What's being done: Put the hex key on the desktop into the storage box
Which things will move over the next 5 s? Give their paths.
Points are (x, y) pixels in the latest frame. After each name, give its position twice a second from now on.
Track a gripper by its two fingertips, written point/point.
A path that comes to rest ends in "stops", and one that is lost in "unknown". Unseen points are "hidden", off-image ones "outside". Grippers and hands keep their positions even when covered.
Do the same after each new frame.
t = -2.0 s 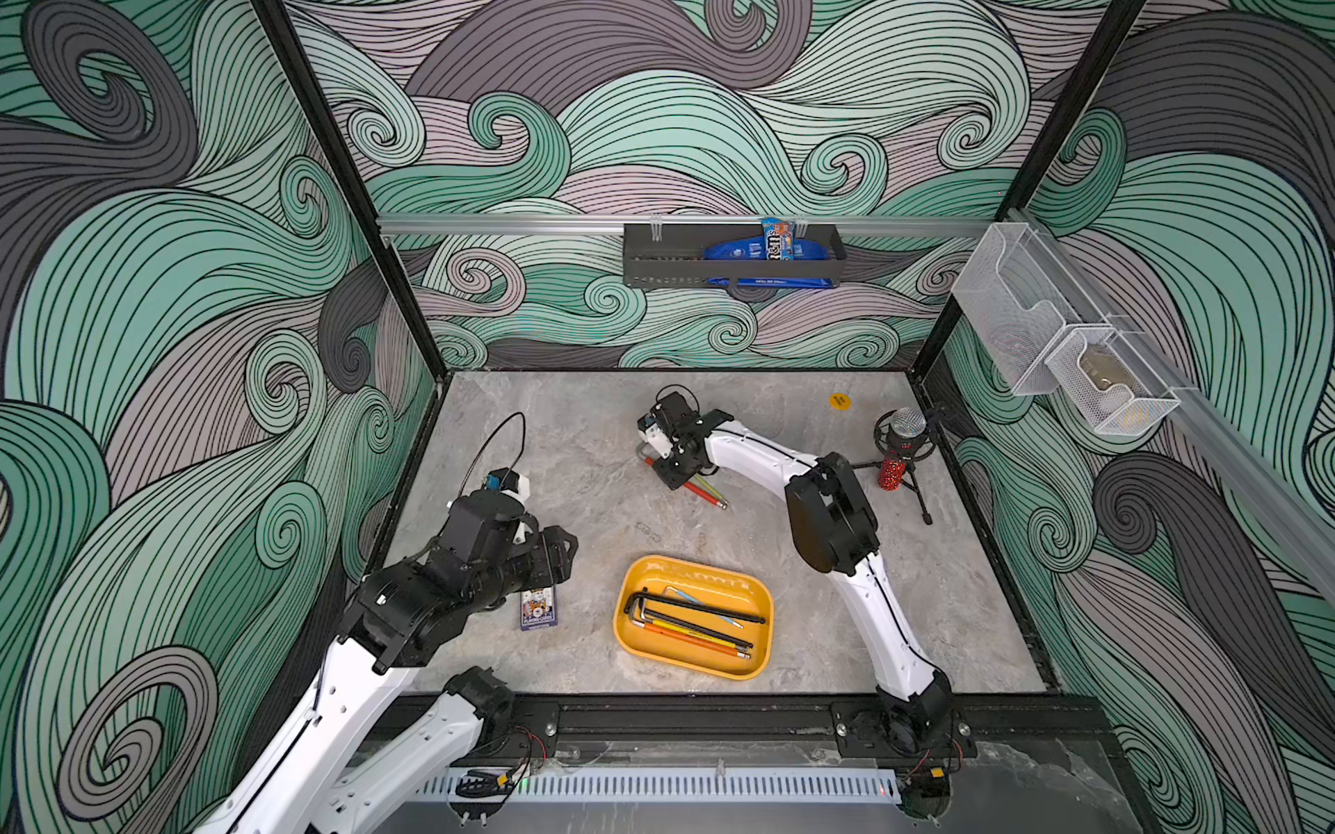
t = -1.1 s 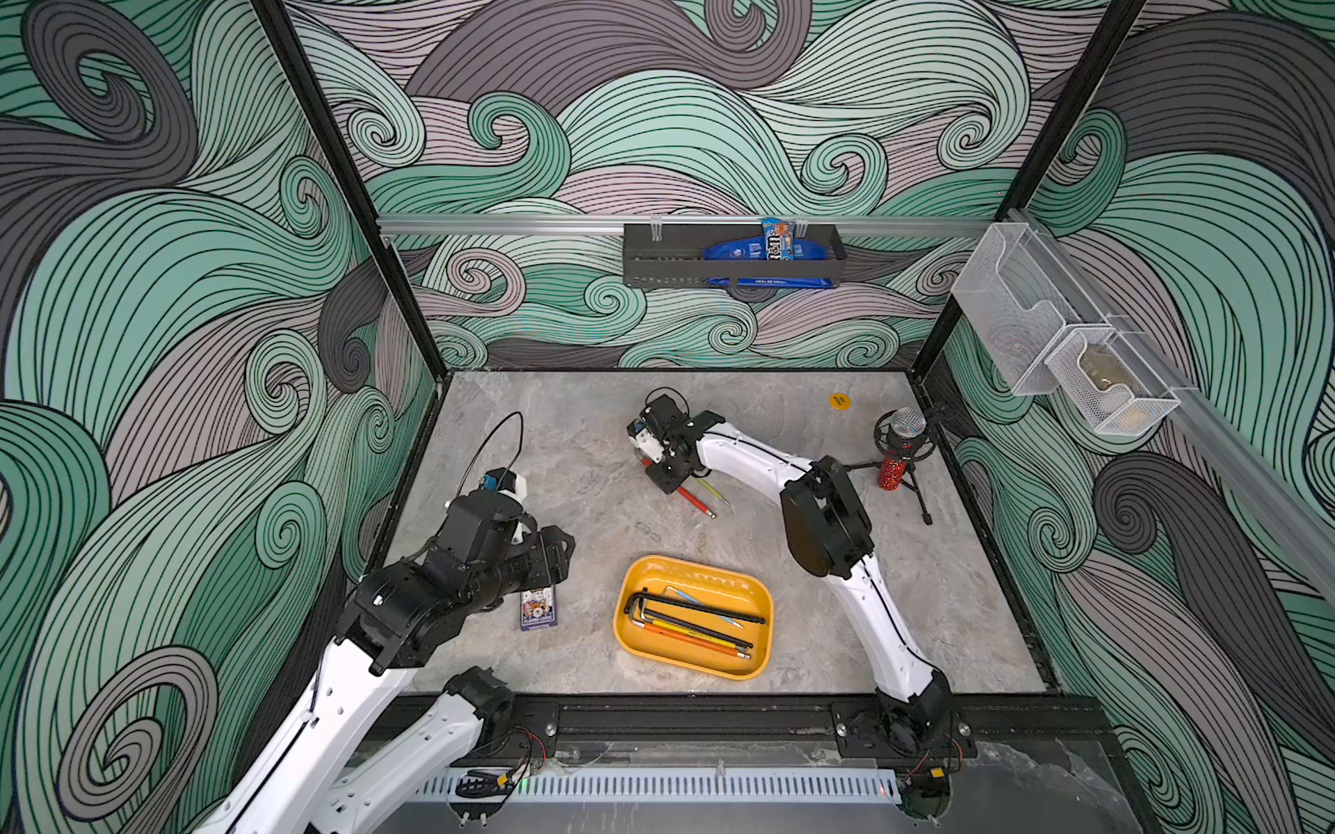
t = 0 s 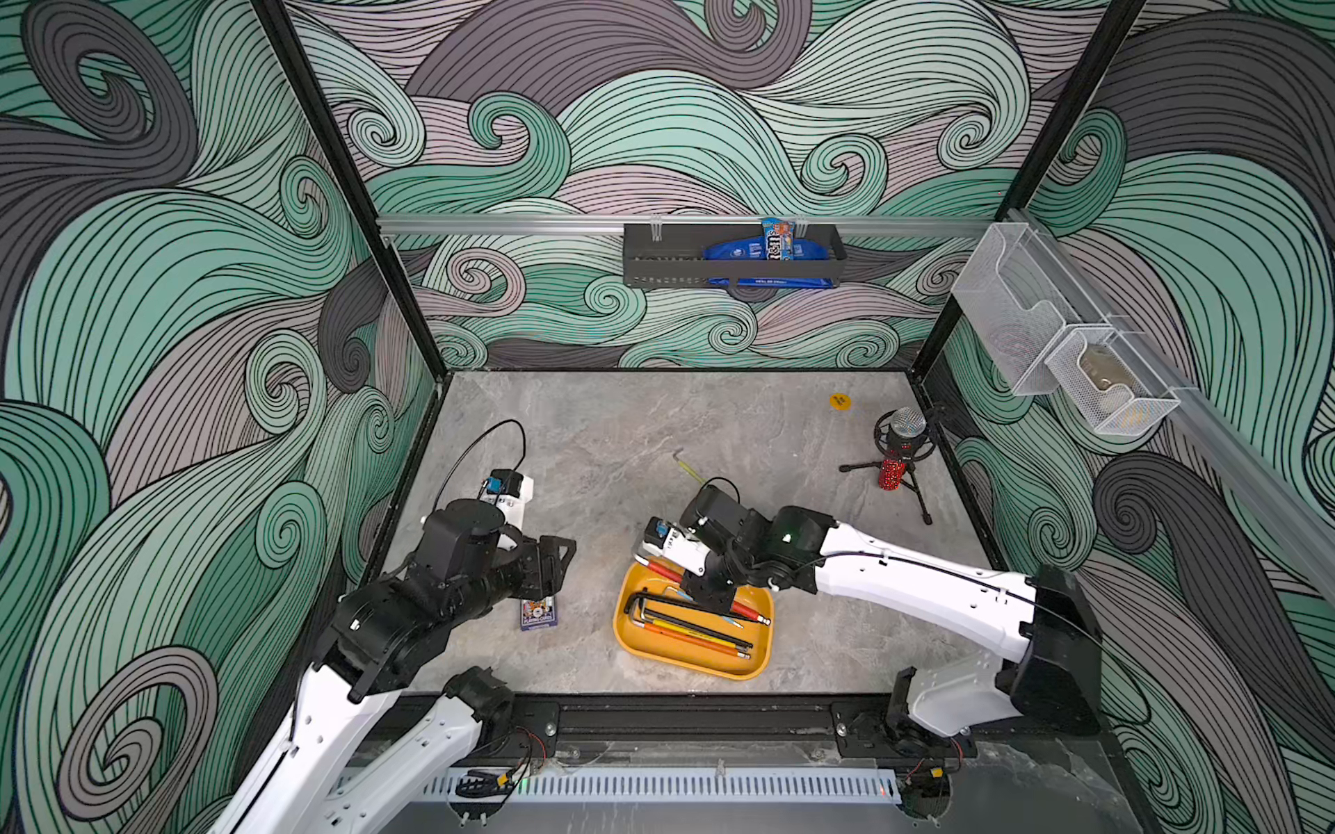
red hex key: (701, 590) (699, 615) (697, 626) stops
right gripper: (713, 609)/(722, 596) (709, 635)/(717, 621) (706, 647)/(714, 632) (702, 651)/(713, 637) (695, 625)/(710, 617) (686, 585)/(705, 586) (677, 531)/(695, 541) (681, 486)/(694, 495) (684, 476)/(697, 480) stops

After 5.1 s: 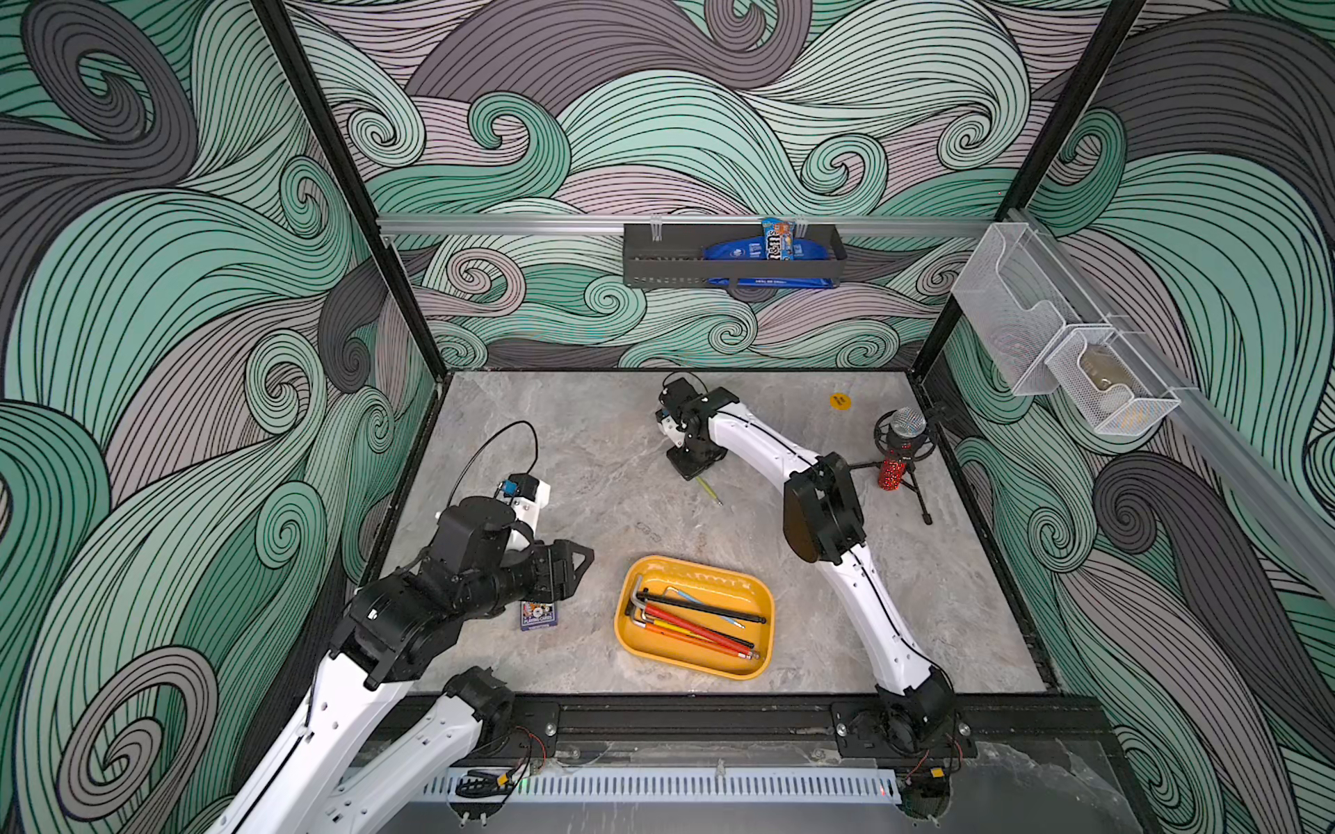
thin yellow hex key: (697, 475) (698, 478) (698, 501) (698, 583) (704, 616) stops
left gripper: (588, 565)/(597, 550) (590, 559)/(599, 545) (592, 553)/(601, 539) (591, 550)/(600, 535) (592, 547)/(600, 532) (596, 545)/(605, 529) (594, 515)/(603, 494) (557, 497)/(564, 463) (475, 495)/(537, 484) (488, 468)/(546, 462) (486, 471)/(542, 465)
right gripper: (686, 477)/(695, 473) (690, 480)/(698, 476) (695, 506)/(703, 501) (702, 600)/(710, 592) (700, 629)/(710, 624) (692, 610)/(708, 616) (707, 498)/(734, 538) (824, 479)/(834, 522) (868, 492)/(932, 504) (868, 478)/(930, 489) (859, 465)/(926, 475)

